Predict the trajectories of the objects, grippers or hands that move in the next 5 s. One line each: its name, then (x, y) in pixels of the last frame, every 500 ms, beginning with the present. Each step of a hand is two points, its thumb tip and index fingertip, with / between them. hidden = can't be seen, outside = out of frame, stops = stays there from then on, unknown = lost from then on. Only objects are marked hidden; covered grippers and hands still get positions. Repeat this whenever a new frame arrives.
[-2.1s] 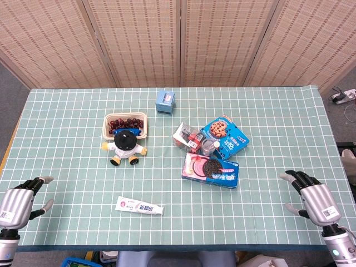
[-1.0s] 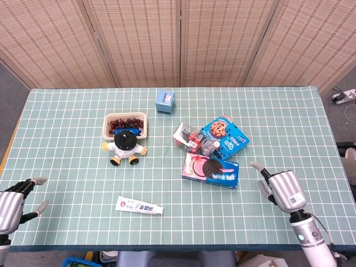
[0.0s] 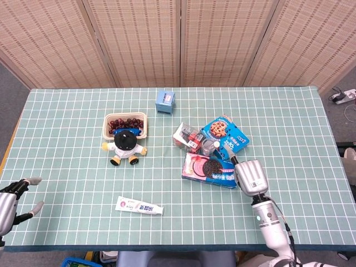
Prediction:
clear test tube with white cap: (211, 147) (211, 147) (207, 146) (207, 147) (208, 147) (208, 147) (208, 147) (210, 146) (213, 145) (211, 149) (205, 160)
right robot hand: (235, 170)/(225, 145) (228, 171)/(216, 145) (222, 169)/(212, 143) (222, 170)/(215, 140) (216, 167)/(213, 137) (207, 158)/(206, 141) (204, 151)/(204, 144) (209, 149)/(207, 144) (210, 147)/(209, 142) (206, 150)/(206, 145) (199, 161)/(198, 154)

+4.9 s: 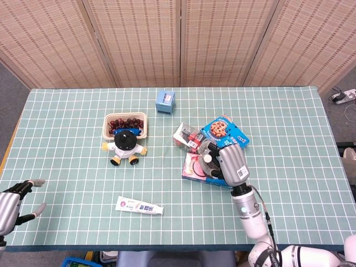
clear test tube with white cap: (207, 159) (197, 167) (203, 169) (201, 170) (206, 169) (208, 169) (208, 171) (208, 172) (207, 174) (204, 176) (207, 179)
right robot hand: (200, 159)/(200, 151) (194, 170)/(193, 164) (198, 170)/(197, 164) (198, 171)/(197, 166) (201, 170)/(201, 165) (202, 171)/(201, 166) (202, 173)/(201, 168) (202, 173)/(201, 168) (201, 175)/(200, 170) (199, 179)/(198, 174) (201, 180)/(201, 174)

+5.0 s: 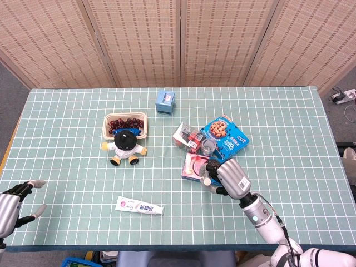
clear test tube with white cap: (207, 179) (205, 174) (212, 156) (219, 143) (218, 139) (215, 141) (212, 144) (211, 146) (210, 148) stops
right robot hand: (201, 180)/(201, 174) (201, 176)/(200, 171) (209, 159)/(209, 153) (217, 145)/(217, 139) (215, 142)/(215, 135) (211, 144)/(211, 137) (208, 146)/(208, 140) (206, 148)/(207, 141) (206, 152)/(207, 141) (213, 159)/(214, 138) (239, 175)/(238, 150)

